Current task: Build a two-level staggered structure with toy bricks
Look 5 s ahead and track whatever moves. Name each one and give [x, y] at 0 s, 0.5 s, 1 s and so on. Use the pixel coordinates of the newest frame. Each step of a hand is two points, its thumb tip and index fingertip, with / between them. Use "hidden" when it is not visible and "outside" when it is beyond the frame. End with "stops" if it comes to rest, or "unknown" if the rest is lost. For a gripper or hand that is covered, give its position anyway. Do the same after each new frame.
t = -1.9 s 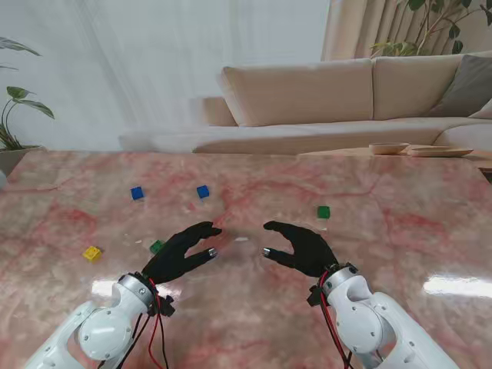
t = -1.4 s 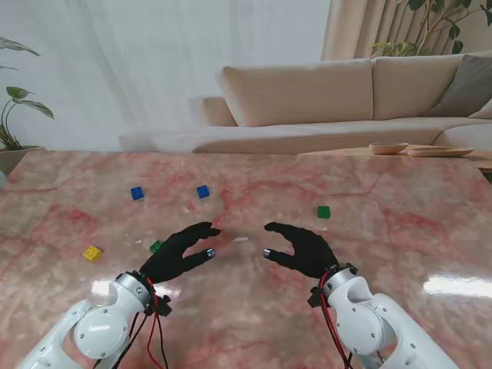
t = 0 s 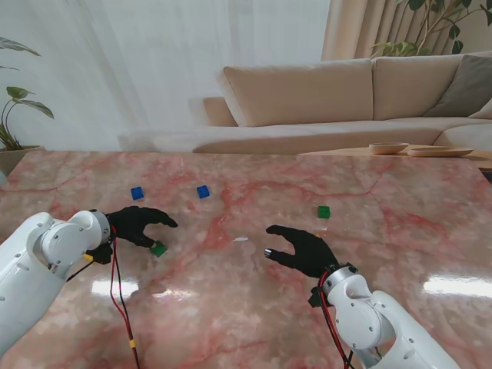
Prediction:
green toy brick: [158, 248] [158, 248] [158, 248] [162, 250] [173, 252] [196, 256] [219, 262] [230, 264] stops
left hand: [155, 245]/[177, 225] [142, 252]/[171, 239] [148, 254]/[168, 238] [155, 257]/[168, 241] [169, 260]/[176, 244] [196, 266]/[197, 247] [219, 272]/[220, 254] [232, 274]/[230, 255] [231, 273]/[231, 252] [219, 269]/[220, 239] [173, 267]/[180, 233]

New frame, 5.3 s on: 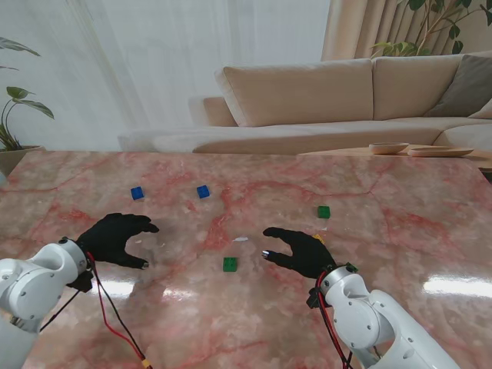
yellow toy brick: hidden [92, 254] [92, 254] [92, 254] [92, 255] [92, 257] [114, 259] [150, 263] [180, 265] [207, 267] [214, 265]
left hand: [147, 265]/[158, 230] [101, 266]/[123, 240] [74, 265]/[104, 246] [71, 267]/[100, 246] [77, 268]/[99, 248] [85, 267]/[96, 249] [111, 269]/[117, 251] [148, 272]/[151, 254] [179, 275]/[182, 256] [206, 276]/[208, 258] [214, 274]/[216, 256]

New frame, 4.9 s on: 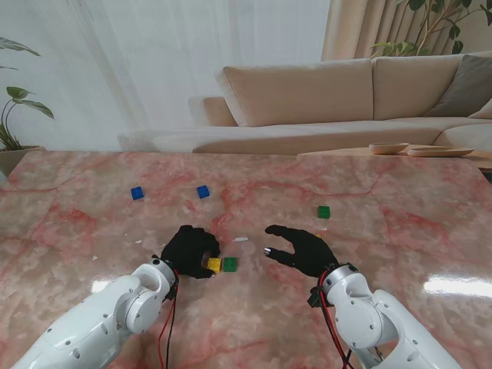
yellow toy brick: [316, 242] [316, 242] [316, 242] [316, 242] hidden [316, 242] [316, 242] [316, 242] [317, 243] [310, 245] [286, 248]
left hand: [214, 274]/[215, 256] [217, 274]/[218, 255] [216, 272]/[221, 254] [220, 268]/[222, 238] [215, 252]/[212, 221] [203, 250]/[200, 220] [197, 250]/[194, 221] [196, 252]/[193, 222] [196, 253]/[192, 224] [197, 253]/[194, 224] [199, 250]/[197, 222]
right hand: [265, 251]/[266, 231] [267, 252]/[268, 231] [267, 253]/[268, 232] [269, 251]/[271, 231] [286, 247]/[287, 223] [312, 249]/[307, 220] [320, 256]/[311, 228] [318, 254]/[313, 231] [316, 253]/[315, 233] [309, 255]/[310, 236] [284, 258]/[287, 240]

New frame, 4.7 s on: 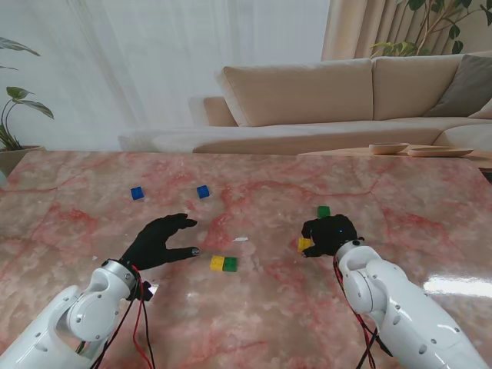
yellow toy brick: [304, 244] [272, 252] [254, 258] [245, 263] [242, 263] stops
left hand: [198, 251]/[196, 223] [200, 249]/[199, 221] [201, 248]/[198, 220] [200, 249]/[198, 221] [200, 249]/[198, 221] [200, 249]/[198, 221] [200, 249]/[198, 221] [197, 243]/[195, 216] [194, 229]/[191, 204] [192, 222]/[190, 199] [194, 223]/[192, 200]
right hand: [303, 254]/[305, 236] [270, 261]/[273, 242] [251, 268]/[254, 249] [244, 272]/[246, 253] [241, 272]/[244, 254] [239, 273]/[242, 254] [239, 261]/[243, 231] [271, 241]/[275, 209] [305, 229]/[308, 196] [319, 227]/[322, 196] [322, 227]/[323, 198]

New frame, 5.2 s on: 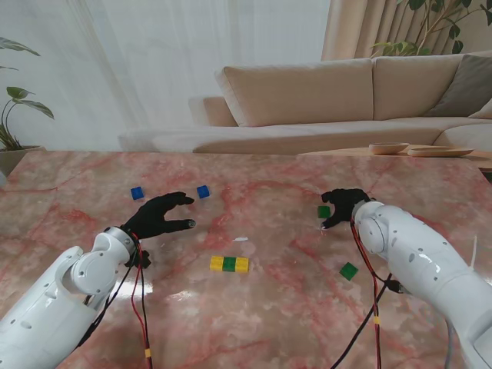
green toy brick: [324, 211] [324, 211] [315, 217] [293, 235] [271, 253] [256, 264] [252, 265] stops
left hand: [194, 224]/[193, 201] [198, 223]/[197, 201] [201, 224]/[199, 201] [203, 226]/[202, 203] [205, 228]/[204, 205] [205, 228]/[205, 207] [204, 228]/[204, 207] [203, 228]/[203, 207] [202, 228]/[202, 206] [199, 224]/[199, 204] [196, 223]/[195, 202]
right hand: [322, 227]/[324, 199] [322, 221]/[323, 199] [313, 225]/[314, 207] [291, 244]/[292, 225] [269, 262]/[270, 244] [254, 273]/[255, 254] [250, 274]/[251, 255] [249, 273]/[251, 250] [257, 268]/[264, 237] [299, 267]/[309, 235] [328, 272]/[346, 238]

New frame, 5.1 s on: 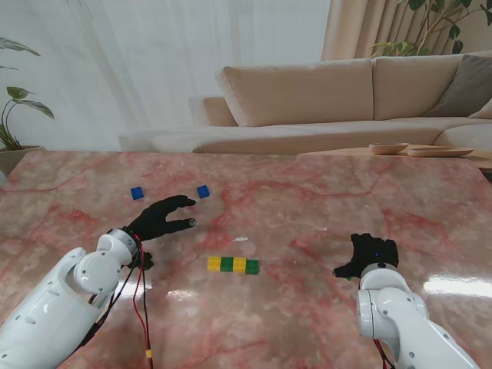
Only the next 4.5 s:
green toy brick: [348, 271] [348, 271] [351, 268] [346, 267] [327, 264] [309, 261] [289, 253] [270, 253] [251, 256] [247, 257]
left hand: [195, 222]/[194, 202] [194, 222]/[193, 202] [194, 223]/[194, 202] [195, 223]/[195, 203] [197, 224]/[197, 204] [199, 225]/[199, 204] stops
right hand: [334, 273]/[353, 238] [341, 281]/[361, 251] [344, 276]/[357, 255] [340, 275]/[348, 256] [323, 272]/[329, 254] [307, 270]/[310, 251] [287, 262]/[289, 243] [268, 262]/[270, 243] [250, 264]/[251, 245] [245, 265]/[246, 247]

